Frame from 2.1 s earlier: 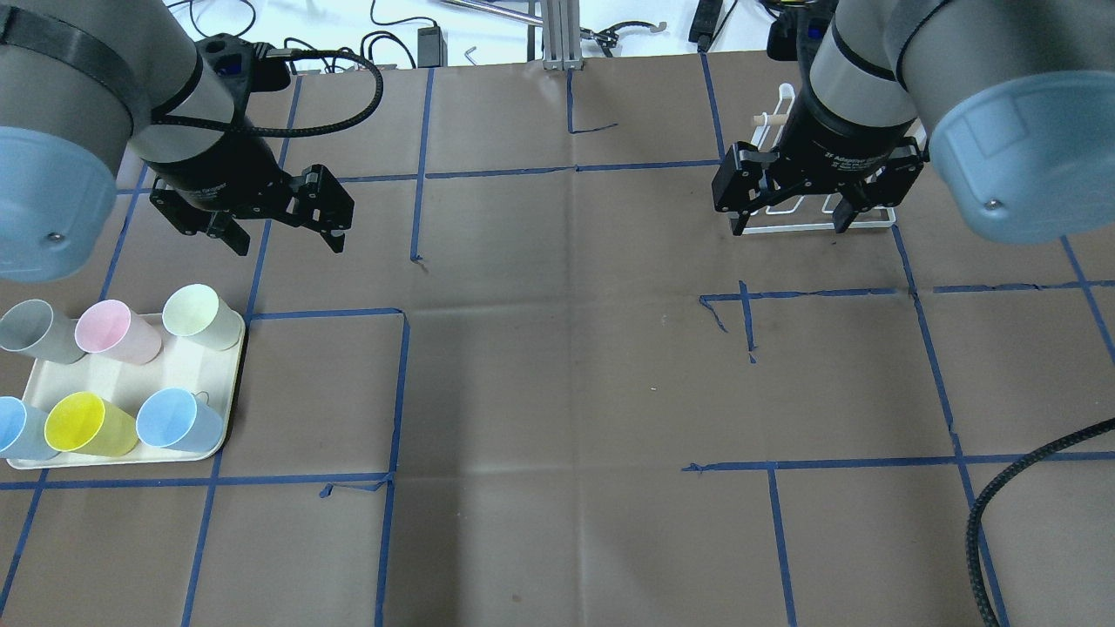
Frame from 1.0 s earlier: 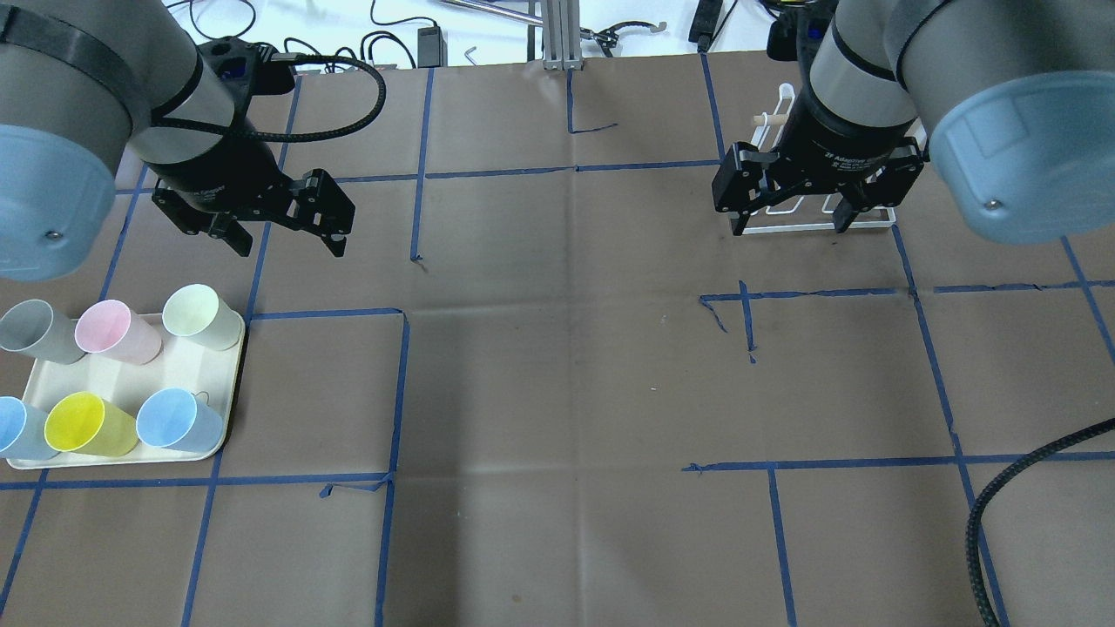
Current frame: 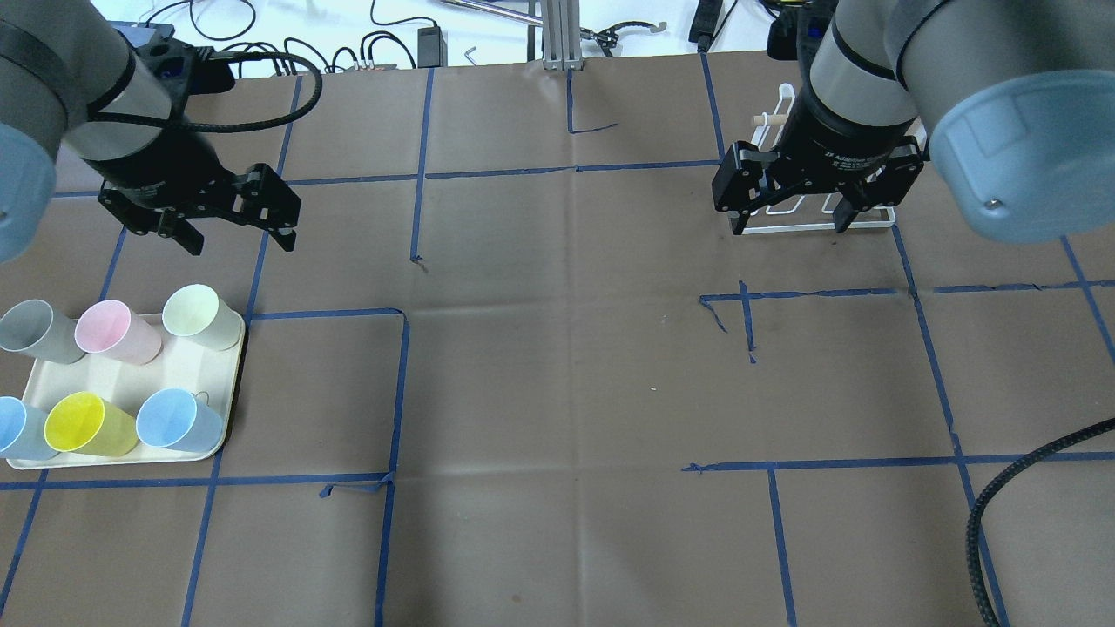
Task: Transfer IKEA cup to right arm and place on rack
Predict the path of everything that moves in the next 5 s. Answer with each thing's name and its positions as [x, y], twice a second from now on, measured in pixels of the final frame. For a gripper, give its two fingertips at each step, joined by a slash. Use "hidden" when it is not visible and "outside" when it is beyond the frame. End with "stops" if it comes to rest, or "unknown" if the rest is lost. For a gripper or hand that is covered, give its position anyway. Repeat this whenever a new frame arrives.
pale white cup: [204, 317] [204, 317] [204, 317] [204, 317] [204, 317] [204, 317] [204, 317] [193, 311] [181, 305] [173, 266] [233, 203]
robot's left gripper: [205, 248]/[289, 243] [103, 252]/[185, 245] [75, 247]/[152, 241] [109, 258]/[179, 252] [152, 291]/[218, 286] [183, 323]/[244, 318] [182, 322]/[243, 318] [193, 321]/[233, 320] [200, 303]/[201, 303] [175, 260]/[177, 260] [247, 197]/[248, 197]
robot's right gripper: [738, 228]/[831, 227] [738, 228]/[830, 226] [737, 228]/[828, 227] [726, 193]/[813, 193] [684, 142]/[766, 148] [643, 122]/[717, 141] [617, 92]/[679, 133] [619, 90]/[660, 151] [611, 84]/[640, 154] [613, 63]/[636, 138] [616, 59]/[633, 139]

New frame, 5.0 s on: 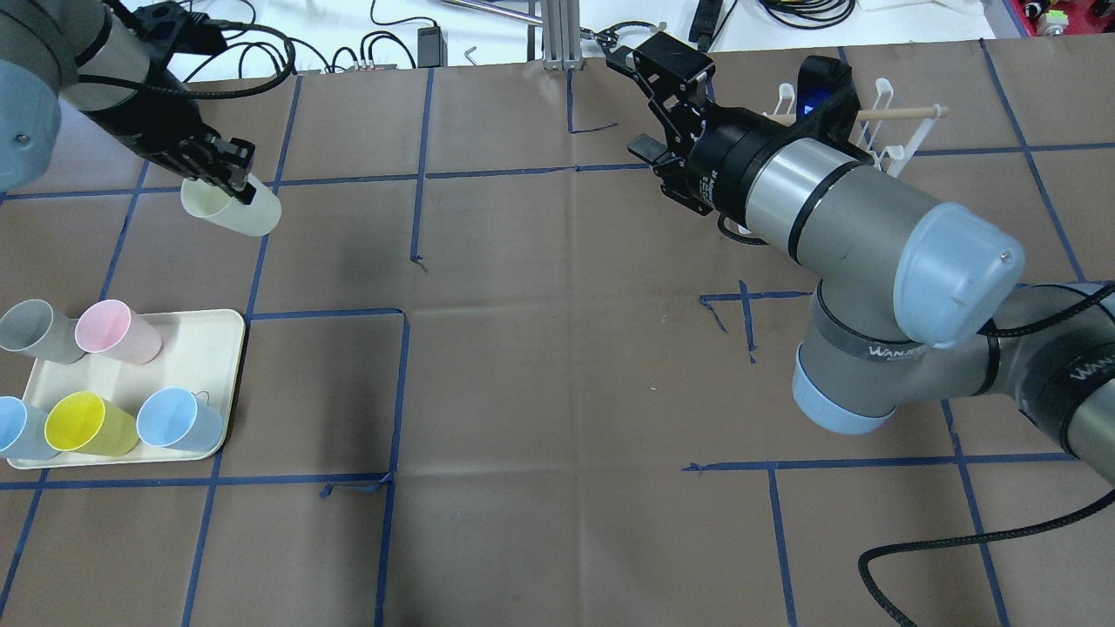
pale white cup: [232, 204] [328, 160] [403, 129] [455, 144] [481, 166] [490, 169] stops
robot's left gripper: [245, 198]/[246, 198] [340, 152]/[342, 153] [416, 124]/[417, 125] [467, 173]/[468, 174] [484, 198]/[486, 199] [493, 200]/[494, 201] stops
robot's right gripper: [616, 59]/[633, 139] [620, 76]/[632, 157] [628, 90]/[628, 173] [633, 83]/[623, 170] [624, 101]/[617, 187] [590, 129]/[596, 211] [552, 146]/[566, 225] [519, 152]/[539, 228] [505, 133]/[526, 208] stops

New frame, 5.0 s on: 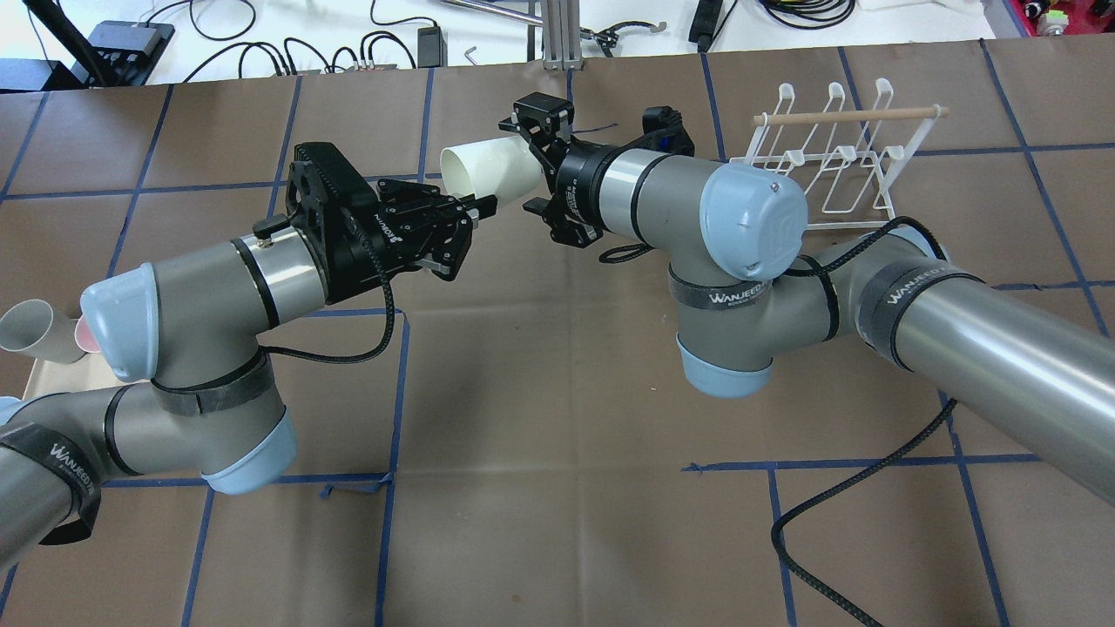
pale white cup: [493, 171] [492, 171] [490, 171] [489, 173] [489, 173] [499, 168] [594, 113] [689, 85] [751, 64] [801, 48] [801, 51]
robot's left gripper: [494, 200]/[496, 201] [494, 199]/[495, 200] [494, 199]/[495, 200] [492, 194]/[495, 197] [477, 179]/[504, 206] [434, 162]/[487, 210] [356, 145]/[413, 179] [283, 138]/[350, 150] [251, 184]/[333, 177] [238, 225]/[325, 213] [190, 277]/[278, 266]
robot's right gripper: [508, 126]/[528, 200] [497, 129]/[519, 203] [493, 132]/[514, 201] [491, 140]/[507, 194] [491, 140]/[507, 194] [504, 127]/[521, 180] [596, 70]/[614, 120] [704, 45]/[736, 79] [776, 19]/[823, 33] [789, 15]/[839, 16] [787, 23]/[836, 22]

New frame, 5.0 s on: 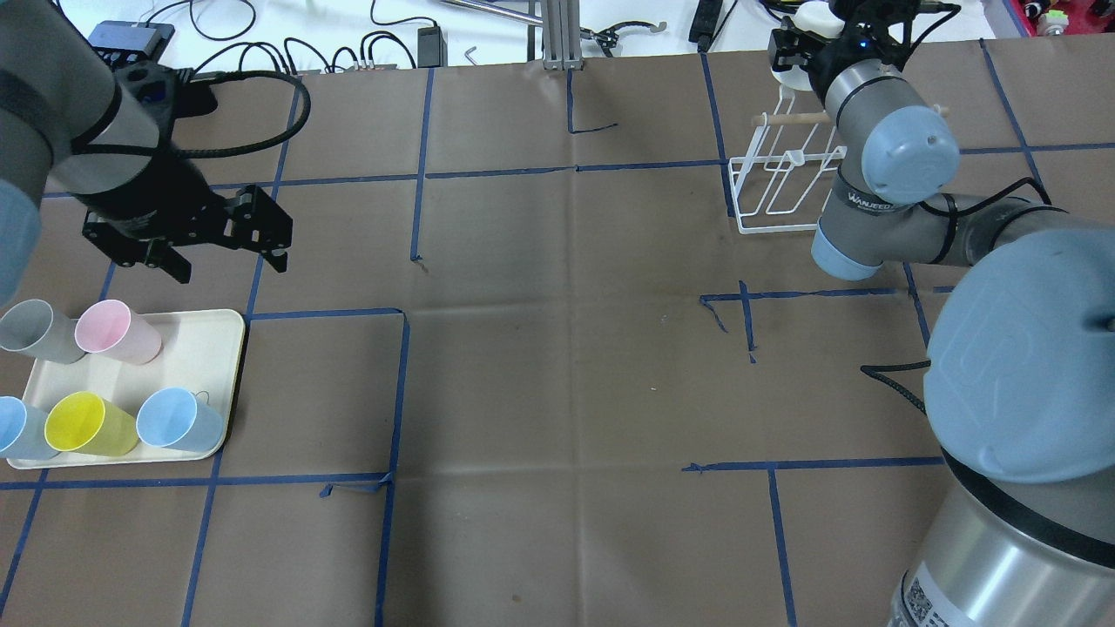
pale white cup: [801, 51] [795, 66] [787, 92] [779, 117] stops
light blue cup: [179, 421] [179, 421] [179, 421] [179, 421] [179, 421] [179, 421] [179, 421] [165, 417] [130, 356] [192, 261] [282, 157]
robot's left gripper: [192, 275]/[280, 265] [92, 351]/[178, 343] [82, 384]/[163, 377] [142, 414]/[214, 410] [162, 416]/[230, 416] [166, 416]/[233, 416] [173, 418]/[221, 420] [187, 415]/[188, 415] [148, 357]/[149, 357] [143, 239]/[145, 240] [266, 133]/[268, 133]
robot's right gripper: [787, 23]/[836, 22] [780, 36]/[827, 35] [771, 54]/[817, 54] [756, 53]/[821, 51] [764, 15]/[835, 13] outside [734, 23]/[812, 43] [679, 68]/[734, 118] [630, 91]/[656, 158] [635, 97]/[641, 173] [638, 94]/[642, 170]

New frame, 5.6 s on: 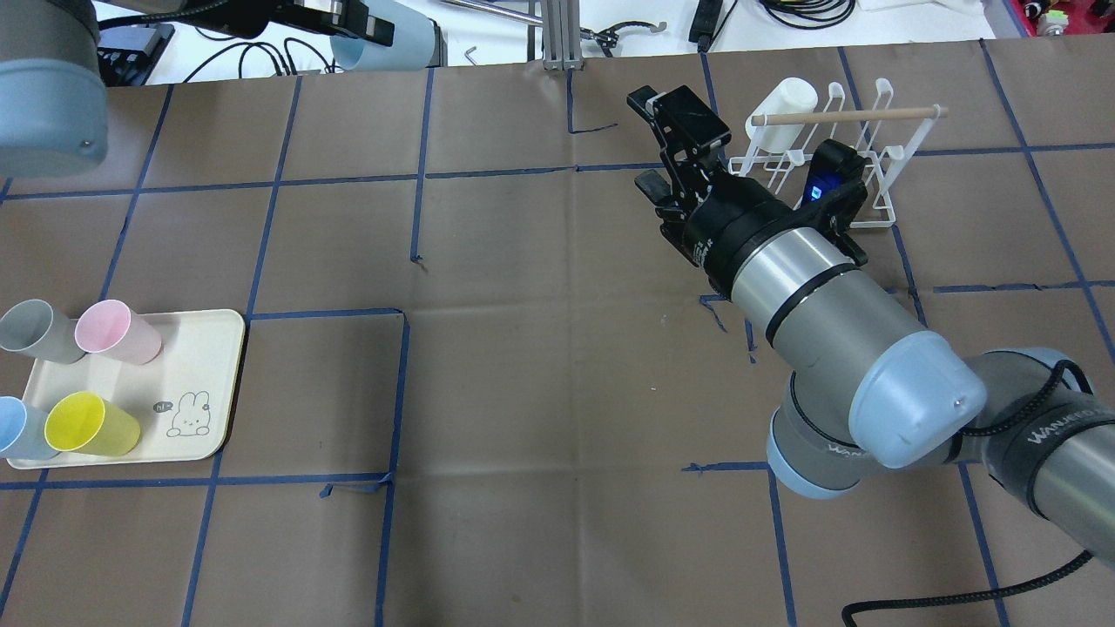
light blue cup: [387, 37] [440, 62] [494, 87] [520, 118] [530, 132] stops
robot's left gripper: [390, 34]/[392, 34] [467, 36]/[468, 37] [504, 106]/[506, 107] [530, 145]/[531, 146] [537, 156]/[539, 157] [538, 156]/[539, 157] [538, 156]/[539, 157] [538, 156]/[539, 157] [538, 155]/[539, 156] [538, 154]/[539, 155] [530, 144]/[539, 150]
robot's right gripper: [638, 96]/[642, 172] [635, 100]/[637, 177] [632, 106]/[627, 187] [617, 120]/[613, 202] [590, 121]/[590, 203] [563, 99]/[566, 182] [555, 80]/[559, 164] [541, 87]/[547, 167] [540, 88]/[544, 166] [537, 94]/[540, 152] [536, 93]/[539, 151]

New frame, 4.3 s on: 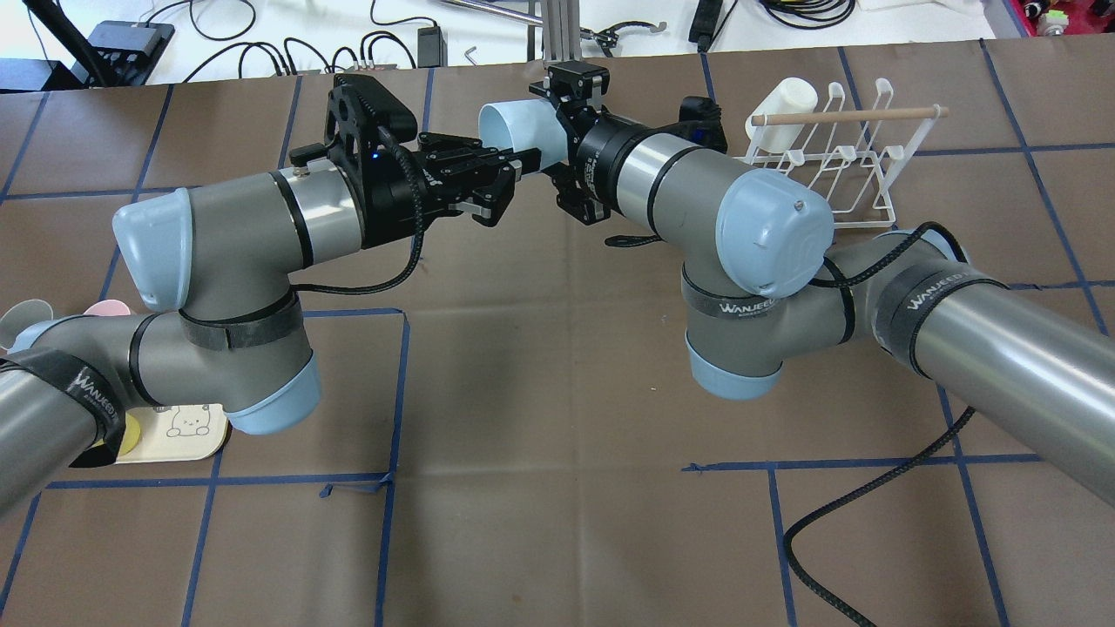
light blue cup: [530, 132] [528, 131] [529, 126] [544, 108] [631, 80] [719, 57] [837, 48] [895, 33] [900, 40] [904, 46] [901, 57]
robot's left gripper: [538, 155]/[539, 156] [536, 150]/[538, 151] [515, 135]/[544, 156] [462, 119]/[514, 154] [380, 98]/[436, 122] [312, 126]/[376, 125] [263, 193]/[339, 177] [242, 230]/[329, 216] [232, 229]/[321, 218] [238, 227]/[326, 216] [249, 227]/[338, 219]
robot's right gripper: [538, 91]/[542, 159] [536, 93]/[540, 151] [536, 92]/[539, 150] [553, 67]/[556, 126] [634, 25]/[644, 81] [723, 11]/[750, 53] outside/[881, 18] outside outside [889, 19]/[938, 19] [882, 34]/[930, 34]

